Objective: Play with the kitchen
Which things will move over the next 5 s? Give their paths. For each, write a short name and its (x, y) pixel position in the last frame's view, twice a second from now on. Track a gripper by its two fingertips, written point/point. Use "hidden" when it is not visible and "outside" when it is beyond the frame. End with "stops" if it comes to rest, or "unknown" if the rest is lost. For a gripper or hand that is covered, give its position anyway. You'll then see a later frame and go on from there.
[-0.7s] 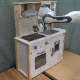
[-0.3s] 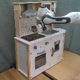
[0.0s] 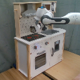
small silver metal pot: (33, 29) (32, 30) (30, 33) (29, 35) (29, 35) (30, 35) stops
gripper: (36, 32)/(36, 32) (34, 32)/(34, 32) (32, 36)/(32, 36) (31, 37)/(31, 37) (31, 37)/(31, 37) (31, 36)/(32, 38) (30, 32)/(33, 36) (30, 31)/(33, 35) (30, 31)/(34, 36) (29, 31)/(34, 36) (28, 32)/(33, 37)

